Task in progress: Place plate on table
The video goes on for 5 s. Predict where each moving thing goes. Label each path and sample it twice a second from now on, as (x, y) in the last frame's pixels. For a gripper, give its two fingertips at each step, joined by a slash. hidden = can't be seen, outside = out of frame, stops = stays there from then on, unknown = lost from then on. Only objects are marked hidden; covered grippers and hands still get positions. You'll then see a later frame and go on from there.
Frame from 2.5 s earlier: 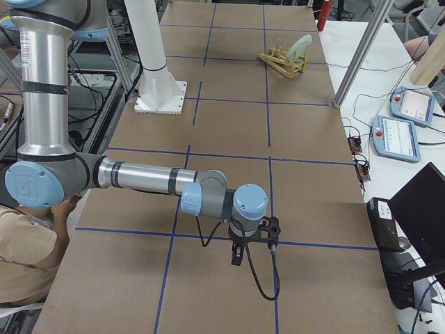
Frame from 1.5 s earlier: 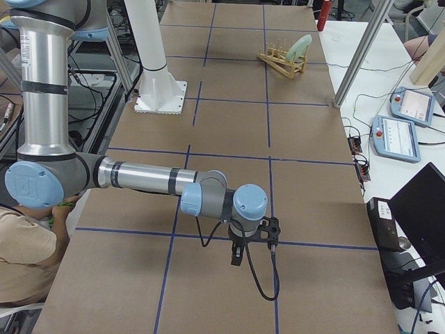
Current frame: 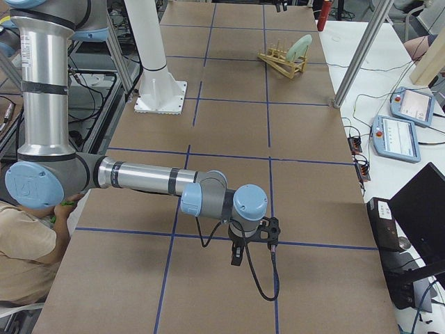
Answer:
pale green plate: (299, 49) (299, 49) (299, 49) (299, 49) (299, 49) (300, 49) (297, 42) (283, 47) (264, 59) (245, 71) (238, 75)
right gripper: (278, 12)/(286, 10) (286, 24)/(296, 19) (295, 35)/(307, 27) (299, 38)/(309, 31) (303, 38)/(309, 34) (307, 39)/(309, 36) (303, 31)/(305, 29) (290, 40)/(291, 38) (272, 57)/(274, 56) (254, 75)/(256, 73) (254, 70)/(256, 67)

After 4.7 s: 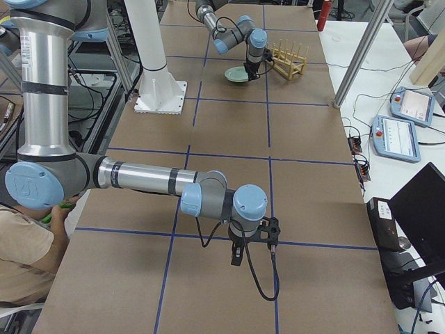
right gripper: (248, 81)/(250, 79) (258, 65)/(259, 62) (267, 48)/(268, 45) (274, 36)/(275, 32) outside outside outside outside outside outside outside

